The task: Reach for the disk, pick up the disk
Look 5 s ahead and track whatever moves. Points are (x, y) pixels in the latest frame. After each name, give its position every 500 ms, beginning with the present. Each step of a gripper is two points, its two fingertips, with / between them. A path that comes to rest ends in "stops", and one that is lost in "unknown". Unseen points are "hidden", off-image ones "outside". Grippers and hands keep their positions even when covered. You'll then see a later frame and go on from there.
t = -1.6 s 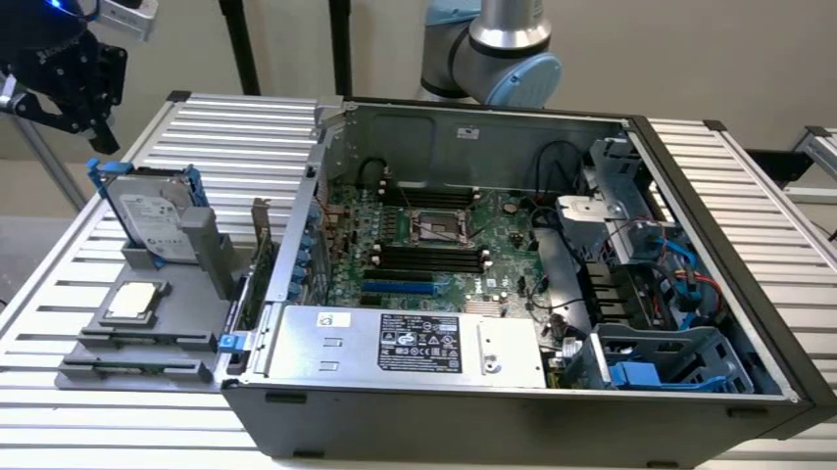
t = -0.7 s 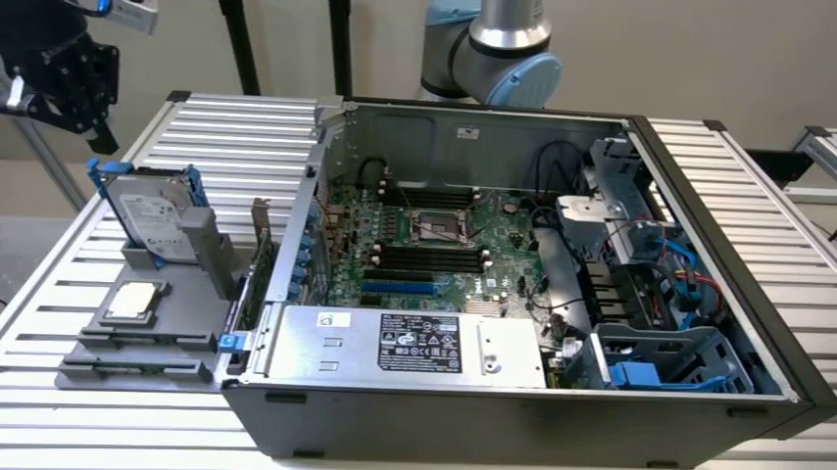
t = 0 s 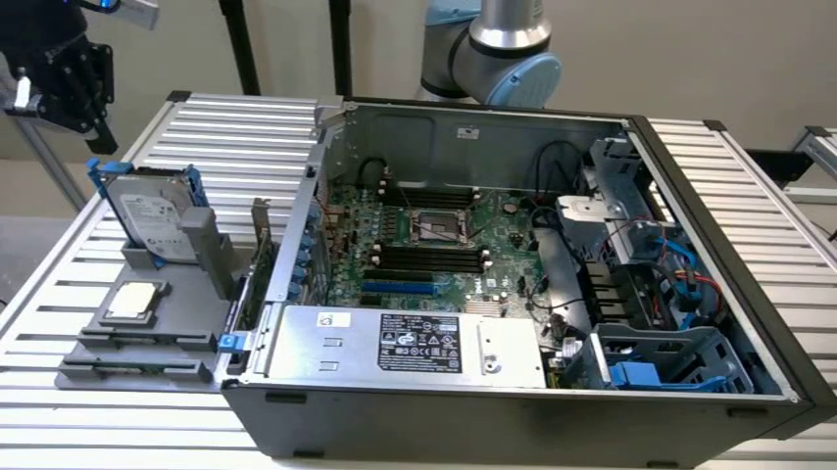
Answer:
gripper: (109, 152)/(109, 153) (110, 153)/(110, 153) (113, 149)/(108, 157) (117, 144)/(104, 162) (120, 145)/(105, 167) (123, 152)/(108, 174) (126, 158)/(112, 180) (128, 163)/(114, 185) (131, 169)/(117, 191) (133, 174)/(119, 197) (135, 178)/(121, 201)

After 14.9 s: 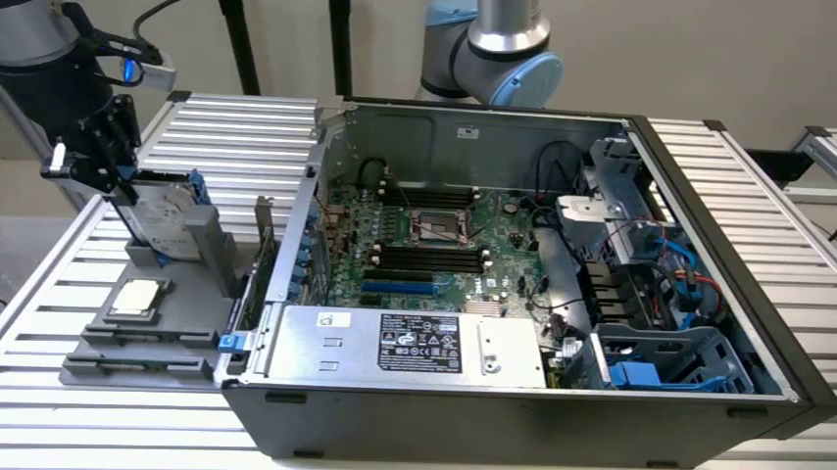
hard disk in blue caddy: (163, 215) (163, 215) (163, 215) (163, 215) (163, 214) (162, 210) (160, 204) (156, 193) (151, 180) (145, 163) (140, 147)
gripper: (140, 190)/(132, 204) (140, 190)/(132, 204) (140, 190)/(132, 204) (140, 190)/(132, 204) (141, 190)/(133, 204) (139, 187)/(131, 201) (136, 179)/(127, 193) (129, 167)/(121, 181) (121, 151)/(112, 165) (113, 134)/(103, 148) (106, 115)/(96, 128)

